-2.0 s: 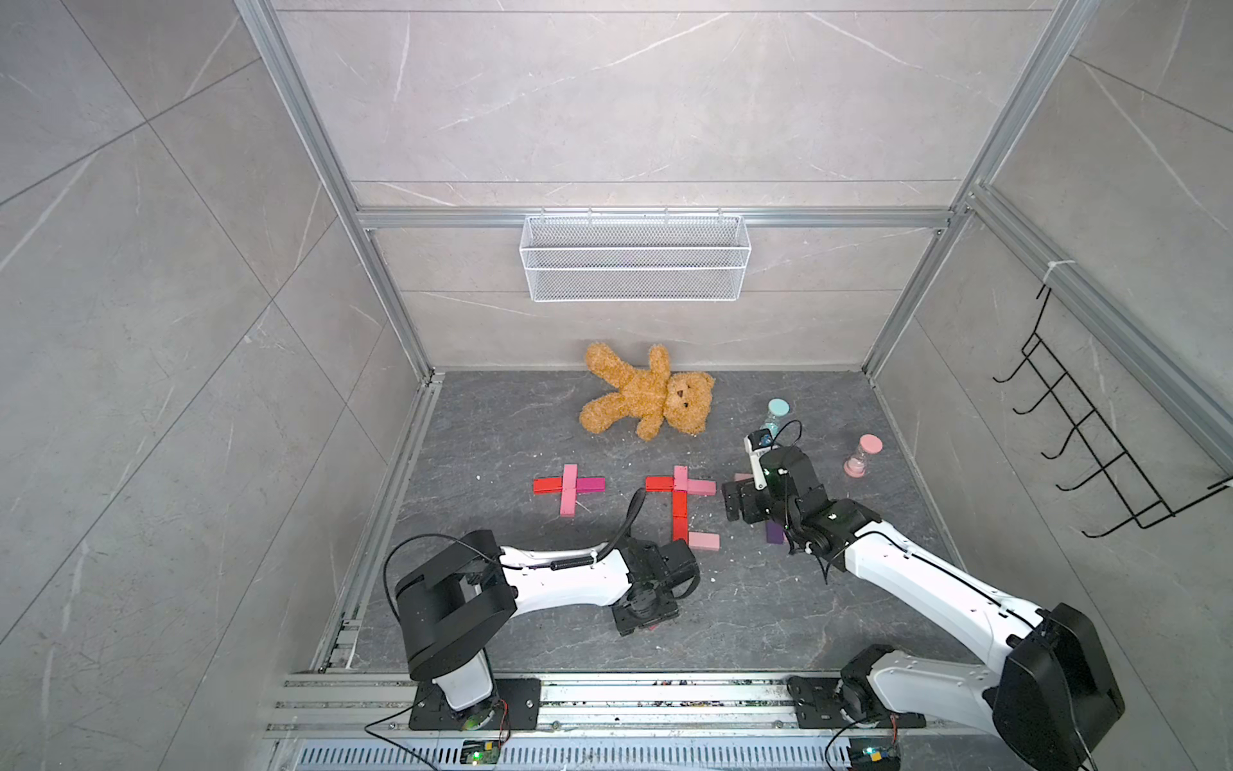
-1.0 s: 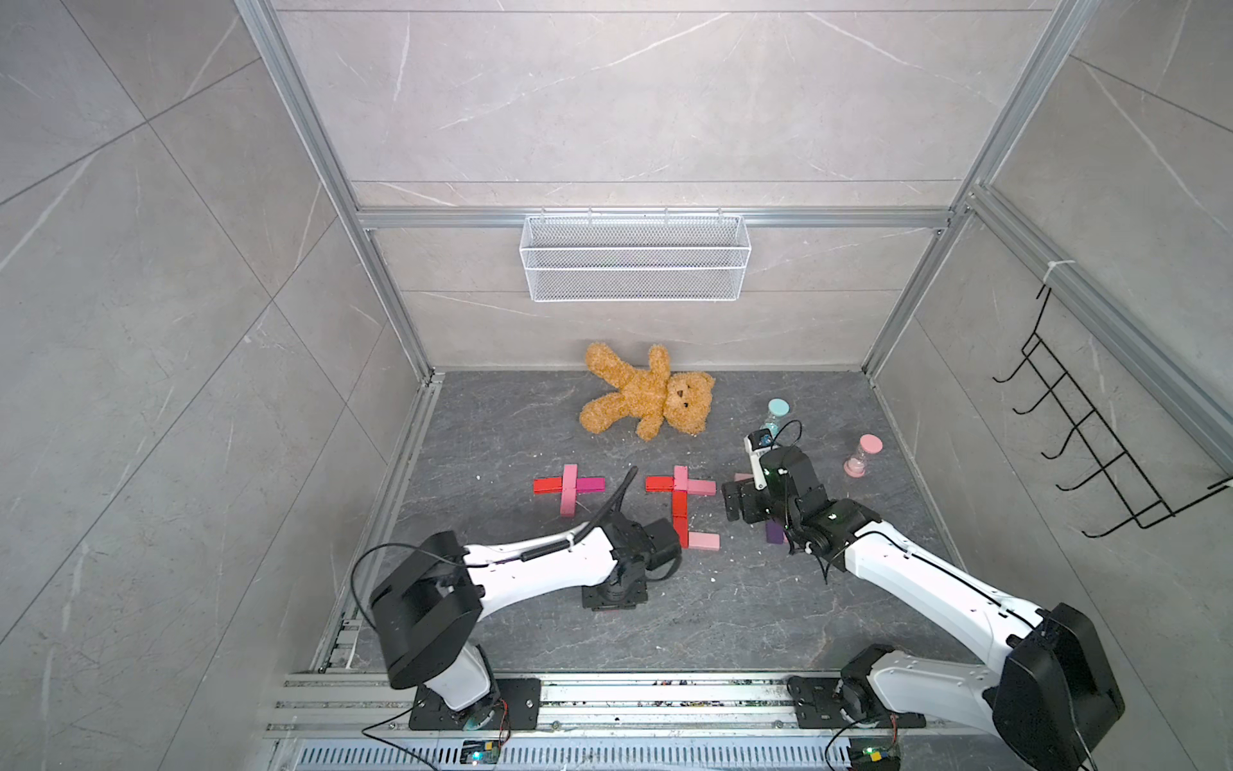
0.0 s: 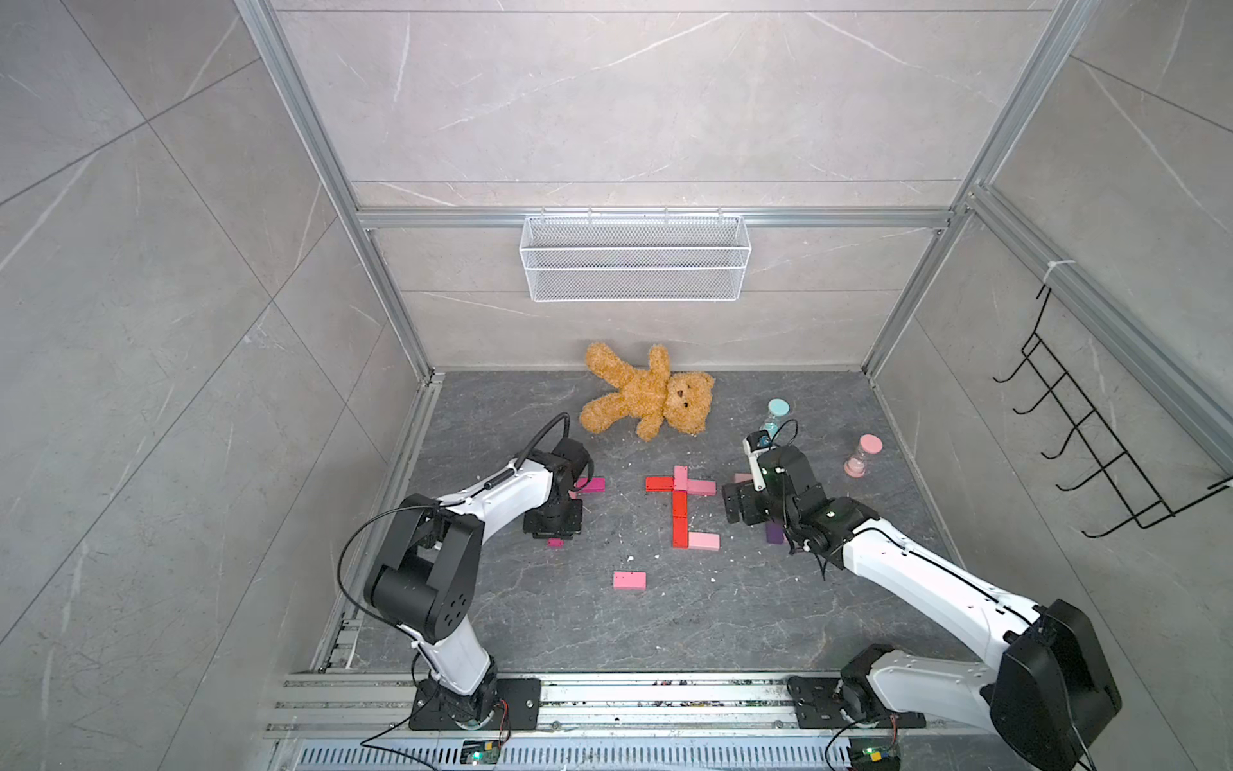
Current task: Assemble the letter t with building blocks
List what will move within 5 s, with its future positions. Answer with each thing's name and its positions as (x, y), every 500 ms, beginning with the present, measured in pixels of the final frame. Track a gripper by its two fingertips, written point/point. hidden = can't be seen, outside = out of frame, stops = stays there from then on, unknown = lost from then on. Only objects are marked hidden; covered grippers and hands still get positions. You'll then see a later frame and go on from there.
robot's left gripper: (550, 536)/(564, 536) (559, 531)/(571, 532) (561, 532)/(574, 532) (561, 533)/(574, 532) (560, 533)/(575, 533) (557, 533)/(577, 533) (549, 524)/(587, 524) (558, 494)/(594, 500) (606, 547)/(628, 572) (613, 564)/(629, 590) (618, 568)/(630, 595)

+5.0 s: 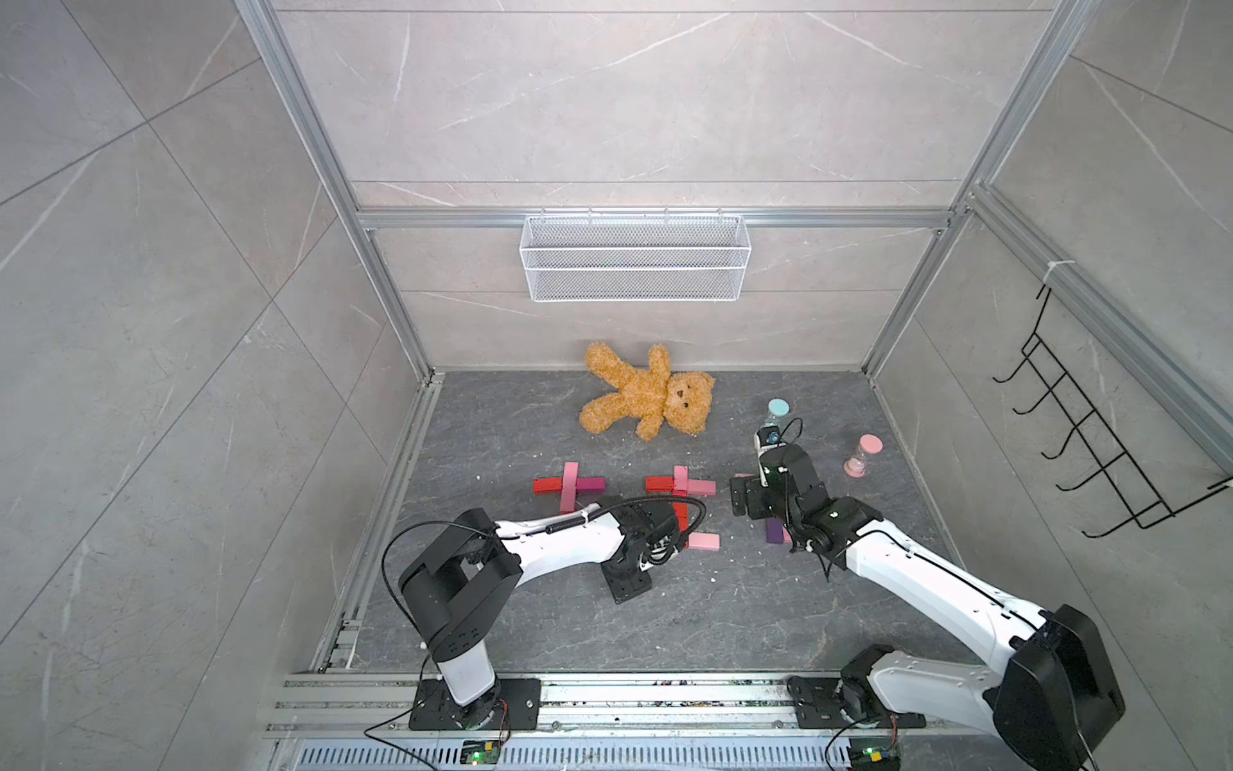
robot's left gripper: (618, 568)/(630, 595) (627, 577)/(631, 597) (622, 575)/(624, 588) (598, 536)/(598, 550) (596, 522)/(597, 534) (590, 531)/(591, 543) stops

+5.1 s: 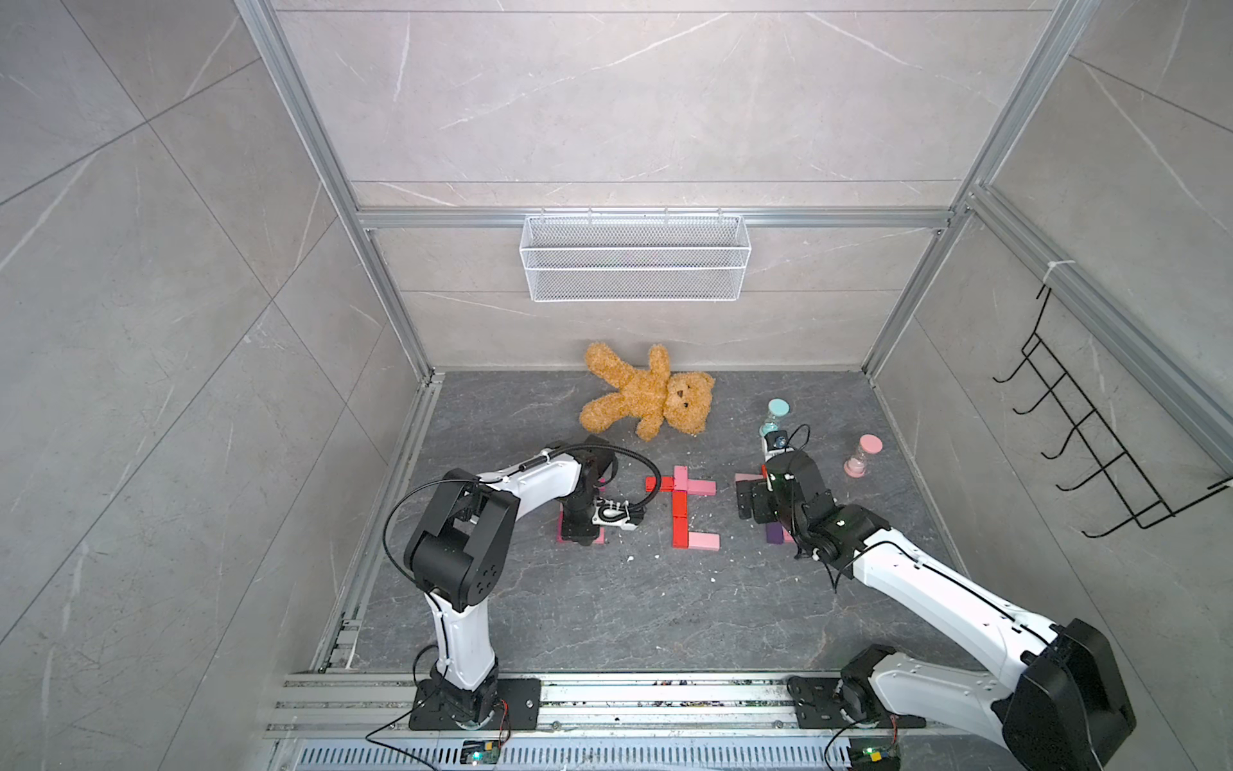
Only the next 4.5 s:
robot's left gripper: (587, 531)/(586, 542) (586, 530)/(585, 542) (585, 528)/(584, 540) (585, 520)/(584, 546) (588, 508)/(588, 551) (595, 482)/(600, 528) (538, 472)/(576, 503) (478, 497)/(526, 501) (469, 487)/(517, 486) (460, 488)/(507, 483)
robot's right gripper: (741, 485)/(792, 478) (741, 485)/(792, 478) (741, 485)/(792, 478) (741, 485)/(792, 478) (741, 485)/(792, 478) (740, 486)/(790, 479) (743, 468)/(794, 460) (789, 462)/(841, 465) (787, 476)/(836, 480) (787, 466)/(834, 471)

